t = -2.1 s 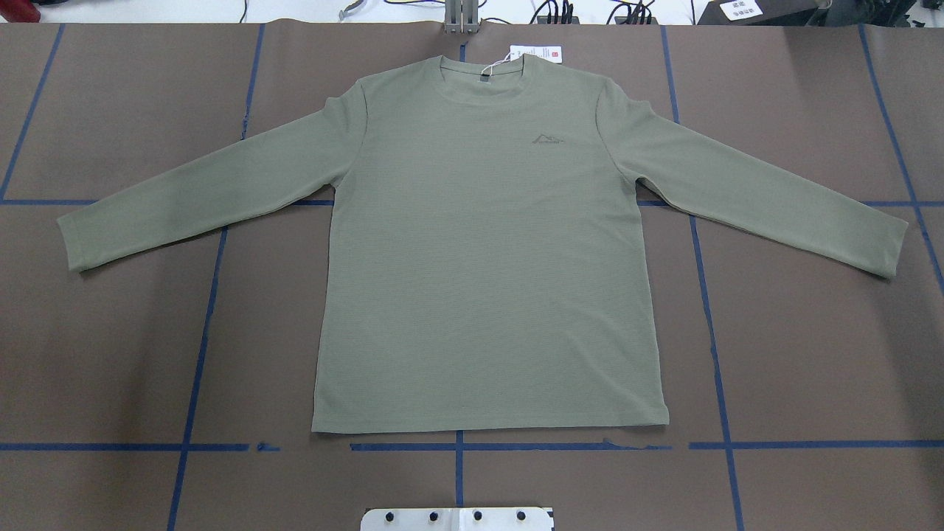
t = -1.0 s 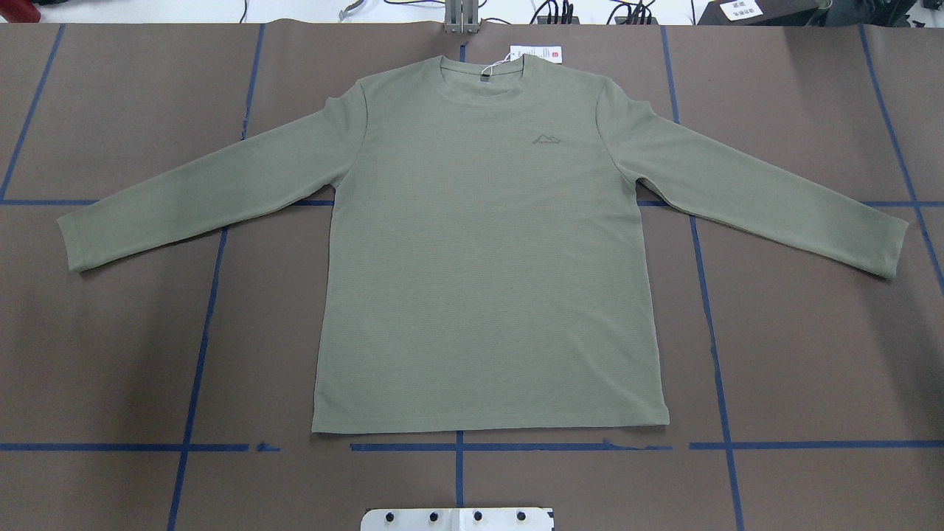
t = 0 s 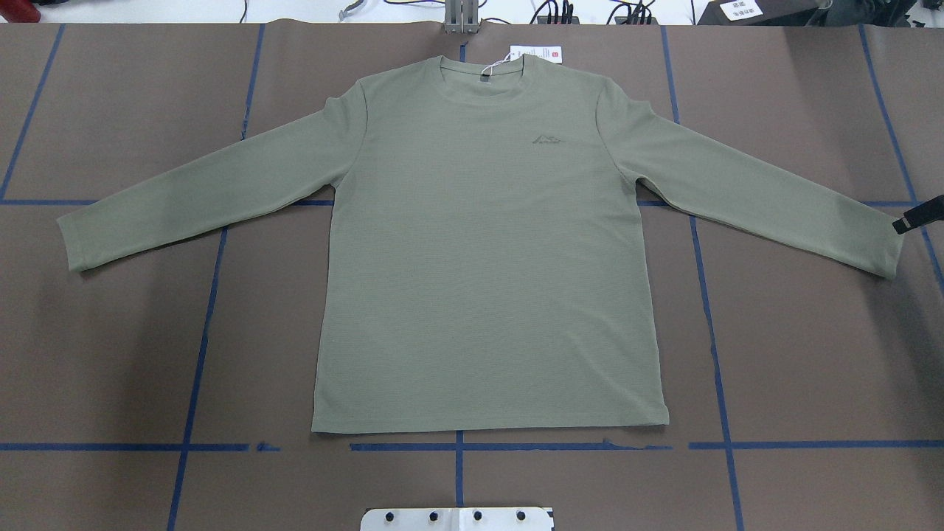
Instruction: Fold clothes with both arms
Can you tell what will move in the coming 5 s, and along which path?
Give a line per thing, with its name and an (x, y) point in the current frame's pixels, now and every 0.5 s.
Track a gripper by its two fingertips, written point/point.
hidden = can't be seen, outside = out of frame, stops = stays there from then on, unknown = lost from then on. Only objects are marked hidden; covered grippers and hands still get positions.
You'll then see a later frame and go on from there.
green long-sleeve shirt: (487, 237) (487, 237) (487, 237) (487, 237) (487, 237) (487, 237) (484, 237) (480, 236) (470, 236) (459, 240) (452, 244)
robot's right gripper: (898, 228)/(939, 215) (881, 246)/(922, 231) (882, 253)/(923, 239) (875, 258)/(916, 243) (877, 261)/(916, 247) (878, 257)/(904, 248) (881, 243)/(882, 243) (845, 199)/(845, 198) (734, 125)/(735, 125) (571, 92)/(572, 92) (430, 98)/(431, 97)

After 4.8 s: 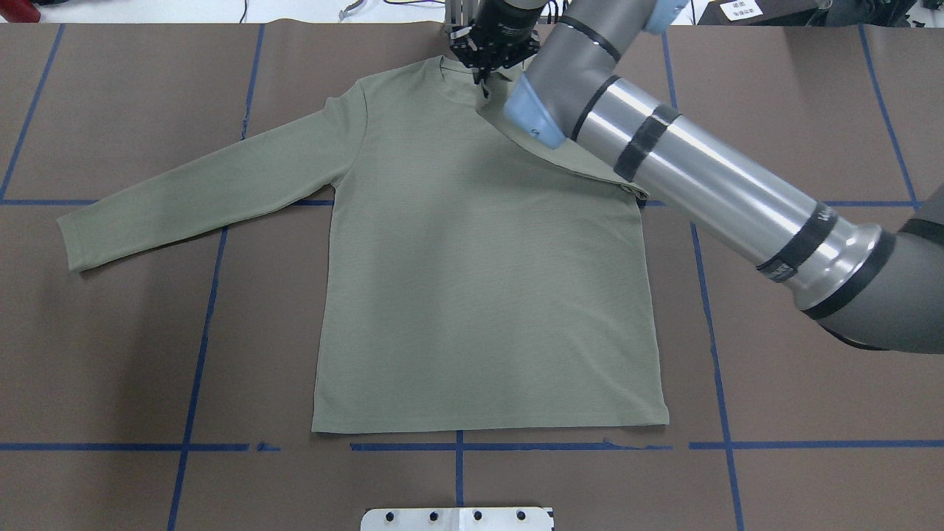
robot's left gripper: outside outside outside outside outside outside (27, 231)/(77, 221) (39, 241)/(89, 229) (42, 243)/(93, 232) stops
robot's right gripper: (480, 82)/(482, 82) (388, 127)/(389, 127) (358, 140)/(359, 140) (320, 161)/(342, 161) (310, 169)/(368, 169) (404, 160)/(460, 161) (573, 145)/(629, 139) (690, 150)/(745, 140) (719, 154)/(774, 144) stops

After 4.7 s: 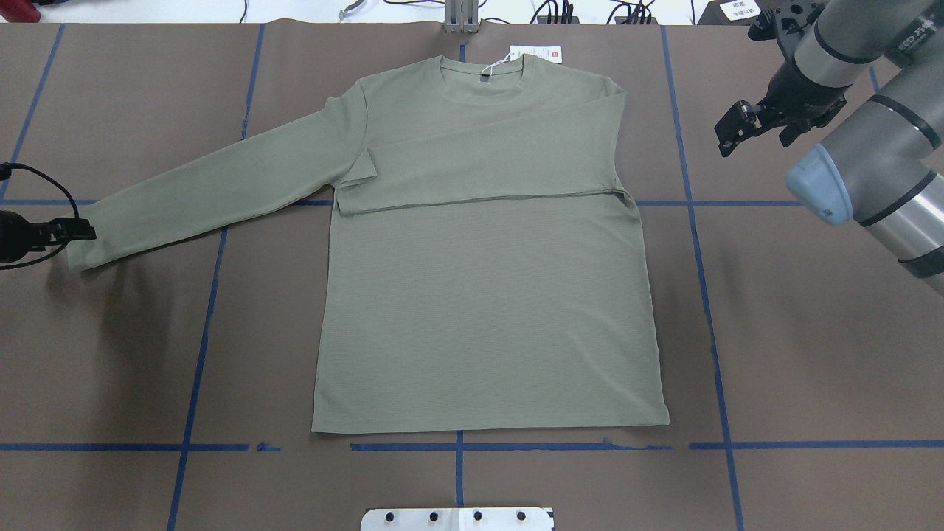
green long-sleeve shirt: (451, 245) (451, 245) (451, 245) (451, 245) (453, 245) (461, 246) (476, 250) (488, 254) stops
robot's left gripper: (45, 244)/(93, 233) (51, 243)/(91, 234) (58, 243)/(91, 236) (77, 240)/(78, 239) (85, 233)/(86, 232) (152, 191)/(154, 191) (273, 114)/(275, 114) (457, 80)/(458, 79) (554, 142)/(556, 141) (578, 178)/(580, 177) (594, 206)/(620, 189)
robot's right gripper: (723, 153)/(778, 143) (724, 150)/(780, 141) (724, 150)/(780, 141) (725, 149)/(780, 141) (734, 149)/(789, 141) (787, 176)/(843, 165) (823, 205)/(878, 195) (827, 211)/(881, 201) stops

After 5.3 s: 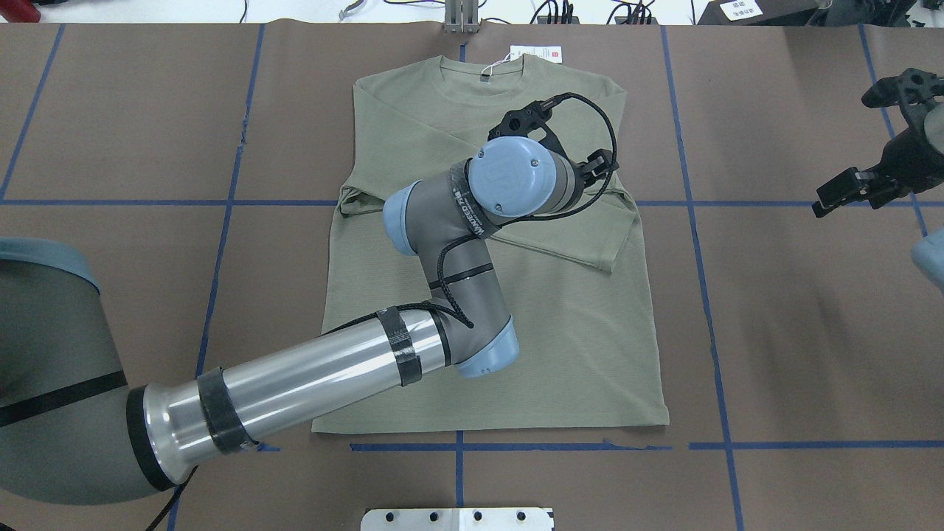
robot's left gripper: (555, 203)/(600, 177) (487, 199)/(538, 176) (382, 217)/(439, 205) (320, 233)/(380, 225) (316, 234)/(376, 226) (316, 234)/(376, 226) (315, 234)/(375, 227) (314, 237)/(375, 229) (307, 312)/(365, 302) (301, 402)/(358, 388) (300, 424)/(353, 410)
robot's right gripper: (816, 212)/(868, 204) (767, 218)/(820, 216) (703, 285)/(756, 285) (648, 367)/(703, 365) (636, 402)/(690, 398) (638, 406)/(686, 403) (653, 409)/(662, 409) (656, 413)/(658, 413) (652, 410)/(654, 410) (652, 405)/(654, 405) (653, 401)/(655, 401)

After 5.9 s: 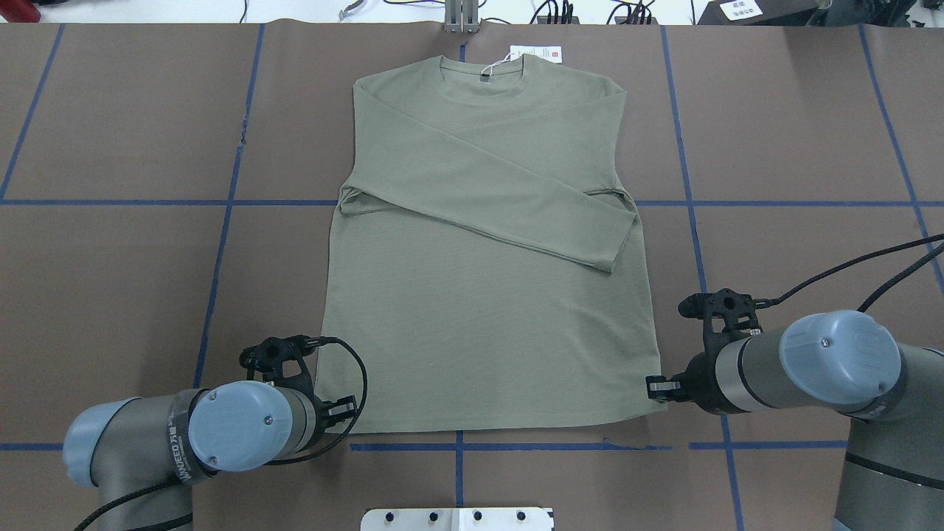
green long-sleeve shirt: (490, 255) (490, 255) (490, 255) (492, 286) (495, 325) (498, 364) (493, 337) (486, 293) (482, 277) (482, 269) (482, 262)
robot's left gripper: (298, 423)/(343, 411) (310, 420)/(334, 414) (320, 418)/(323, 418) (321, 419)/(323, 418) (315, 440)/(317, 440) outside (294, 523)/(297, 523) (278, 336)/(281, 336) (294, 248)/(296, 247) (314, 204)/(316, 204) (307, 193)/(310, 193)
robot's right gripper: (658, 394)/(659, 394) (660, 389)/(661, 389) (661, 389)/(662, 389) (664, 390)/(665, 390) (691, 426)/(693, 426) (750, 507)/(751, 507) (729, 457)/(731, 457) (669, 315)/(671, 315) (620, 184)/(622, 185) (621, 157)/(622, 157) (627, 154)/(628, 154)

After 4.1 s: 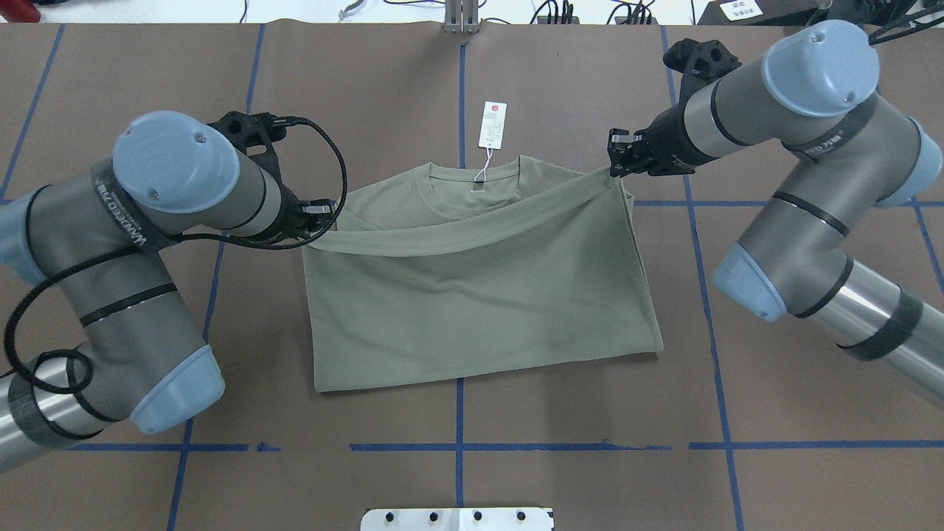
green long-sleeve shirt: (481, 274) (482, 267) (483, 262) (484, 261) (484, 263) (484, 264) (484, 264) (484, 264) (484, 265) (512, 289) (562, 345)
robot's left gripper: (301, 237)/(303, 236) (312, 200)/(314, 199) (309, 192)/(311, 192) (322, 186)/(324, 185) (314, 186)/(340, 180) (306, 181)/(360, 168) stops
robot's right gripper: (614, 172)/(616, 173) (625, 156)/(626, 156) (625, 152)/(626, 153) (619, 149)/(620, 149) (615, 158)/(638, 163) (637, 227)/(687, 235) (634, 295)/(684, 299) (630, 310)/(665, 312) (644, 319)/(645, 319) (673, 364)/(674, 364) (708, 488)/(709, 488)

